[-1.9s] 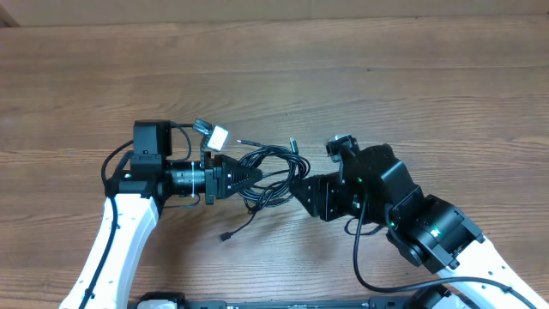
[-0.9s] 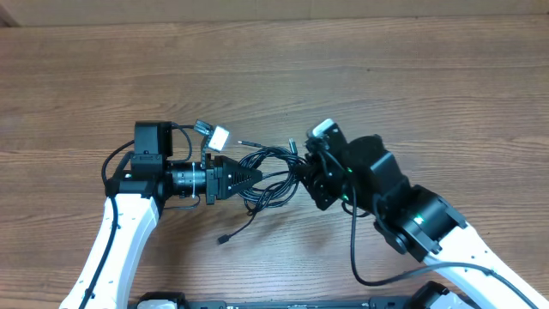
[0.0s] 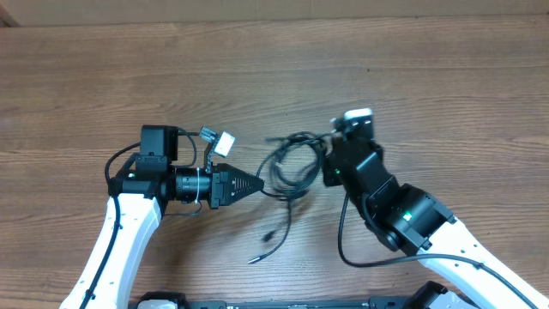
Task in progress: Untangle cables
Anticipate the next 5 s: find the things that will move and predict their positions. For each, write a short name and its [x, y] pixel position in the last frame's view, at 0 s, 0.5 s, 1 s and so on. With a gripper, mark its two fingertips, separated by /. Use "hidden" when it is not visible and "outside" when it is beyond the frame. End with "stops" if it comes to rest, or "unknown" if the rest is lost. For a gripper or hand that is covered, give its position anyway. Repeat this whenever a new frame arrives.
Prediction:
tangled black cables: [293, 173] [298, 170] [280, 182] [261, 194] [251, 202] [251, 204] [246, 176] [242, 161] [243, 201] [246, 201] [249, 203]
robot's left gripper: [262, 184]/[262, 184] [259, 185]/[259, 185] [253, 182]/[262, 186] [237, 189]/[251, 188] [238, 183]/[255, 181] [258, 189]/[267, 185] [268, 170]/[269, 170] [254, 159]/[254, 160] [252, 199]/[252, 200] [255, 200]/[256, 200] [258, 201]/[258, 202]
robot's right gripper: [340, 139]/[340, 139] [340, 141]/[341, 141] [292, 155]/[292, 155] [283, 172]/[301, 166] [287, 182]/[310, 177] [288, 190]/[316, 184] [285, 193]/[319, 187] [278, 192]/[312, 192] [278, 181]/[303, 178] [273, 186]/[290, 176] [269, 184]/[282, 176]

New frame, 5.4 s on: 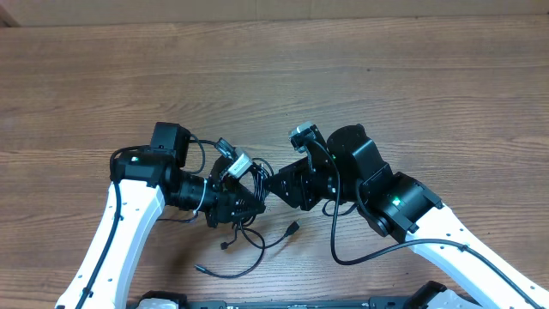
tangled black cables: [252, 204] [253, 204] [254, 205] [258, 202] [266, 191] [253, 193] [255, 190] [262, 190] [267, 192] [283, 194] [299, 189]
robot's left gripper: [263, 208]/[264, 209] [265, 207]/[265, 207] [266, 206]/[266, 206] [267, 207]/[267, 208] [276, 197]/[276, 198] [263, 196]/[263, 197] [269, 191]/[270, 191] [274, 191]/[274, 192] [276, 200]/[276, 200] [238, 168]/[241, 168] [211, 171]/[240, 163]
robot's right gripper: [266, 183]/[279, 174] [268, 180]/[271, 177] [265, 174]/[271, 169] [273, 172]/[273, 172] [340, 161]/[340, 161] [317, 165]/[325, 165] [279, 168]/[289, 166] [269, 166]/[282, 165] [281, 173]/[282, 173] [321, 173]/[321, 173] [309, 162]/[309, 162]

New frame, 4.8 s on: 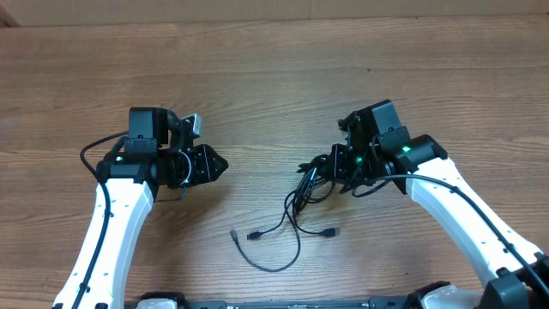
tangled black cables: [303, 195] [294, 180] [292, 178] [299, 176] [304, 175] [309, 175] [301, 172] [274, 168] [260, 163] [261, 154] [265, 142]
robot's left gripper: [217, 167]/[226, 165] [244, 173]/[270, 181] [259, 179]/[287, 205] [283, 184]/[300, 202] [287, 193]/[303, 207] [301, 190]/[320, 208] [307, 196]/[307, 196] [283, 179]/[283, 179] [243, 160]/[243, 160] [281, 157]/[281, 157] [268, 135]/[268, 135]
robot's right gripper: [318, 171]/[318, 171] [304, 154]/[304, 154] [301, 157]/[301, 157] [301, 156]/[301, 156] [317, 145]/[317, 145] [316, 147]/[317, 147] [319, 148]/[321, 149] [337, 177]/[339, 178] [343, 181]/[361, 188] [325, 167]/[338, 173] [317, 163]/[336, 172]

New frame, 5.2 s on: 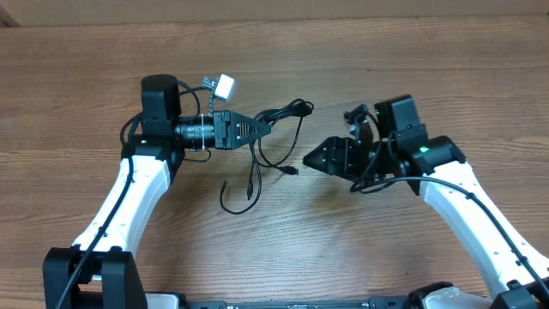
tangled black cables: [267, 137] [271, 130] [266, 142] [268, 144] [270, 144] [273, 144] [276, 148] [277, 147] [275, 149] [276, 151] [283, 147]
robot's left gripper: [270, 128]/[270, 128] [270, 125]/[270, 125] [263, 133]/[263, 133] [266, 137]/[266, 137] [268, 138]/[268, 138] [274, 144]/[274, 144] [274, 146]/[274, 146] [281, 152]/[281, 152] [284, 154]/[284, 154] [286, 156]/[286, 156] [297, 165]/[297, 168]
robot's right gripper: [305, 162]/[326, 168] [288, 135]/[313, 146] [323, 161]/[323, 161] [324, 166]/[347, 173] [326, 142]/[340, 150] [317, 137]/[327, 150] [315, 138]/[323, 152] [314, 126]/[321, 141] [321, 112]/[327, 128] [304, 122]/[310, 137] [307, 129]/[307, 129]

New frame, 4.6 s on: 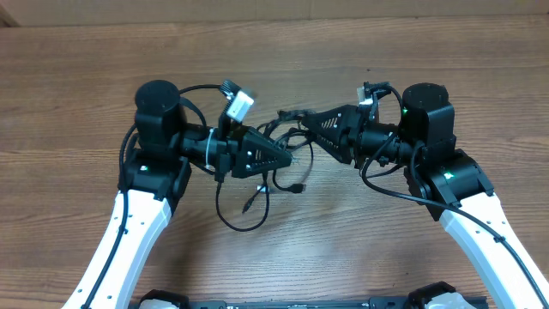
tangled black cables: [276, 151] [285, 146] [294, 147] [303, 148] [307, 151] [294, 161] [290, 162] [273, 163] [271, 164] [283, 168] [287, 168]
robot's left gripper: [291, 160]/[291, 160] [297, 166]/[297, 167] [282, 157]/[281, 161] [277, 154]/[278, 172] [267, 154]/[278, 168] [283, 161]/[286, 171] [284, 162]/[284, 162] [262, 161]/[263, 161] [270, 166]/[270, 166] [279, 174]/[279, 174] [282, 174]/[282, 174]
robot's right gripper: [305, 125]/[308, 132] [308, 131]/[308, 131] [318, 140]/[318, 140] [321, 137]/[321, 137] [324, 139]/[324, 139] [308, 145]/[308, 145] [304, 159]/[306, 160] [305, 178]/[305, 178] [309, 161]/[318, 157] [326, 136]/[333, 131] [306, 154]/[308, 150]

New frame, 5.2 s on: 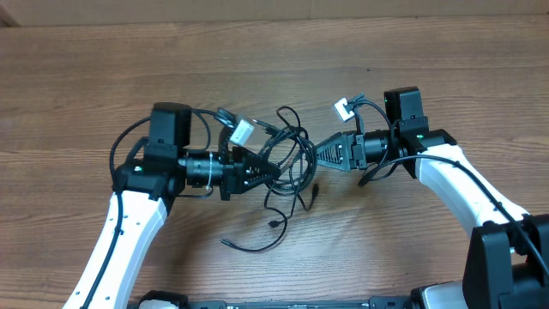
tangled black cables: [287, 167] [283, 165] [281, 164] [283, 164] [281, 163] [284, 166] [288, 170] [283, 179] [323, 163] [348, 165] [374, 168]
robot's left gripper: [277, 170]/[277, 170] [272, 167]/[272, 167] [272, 169]/[272, 169] [273, 169]/[273, 169] [272, 166]/[272, 166] [272, 166]/[272, 166] [283, 175]/[283, 175] [282, 173]/[282, 173] [288, 187]/[288, 187] [288, 192]/[288, 192] [285, 186]/[286, 188]
robot's right gripper: [309, 158]/[308, 155] [311, 160]/[307, 154] [310, 159]/[305, 153] [299, 158]/[294, 152] [298, 158]/[294, 153] [297, 158]/[291, 153] [288, 141]/[288, 141] [299, 151]/[299, 151] [367, 133]/[368, 133] [436, 143]/[437, 144] [420, 139]/[424, 142]

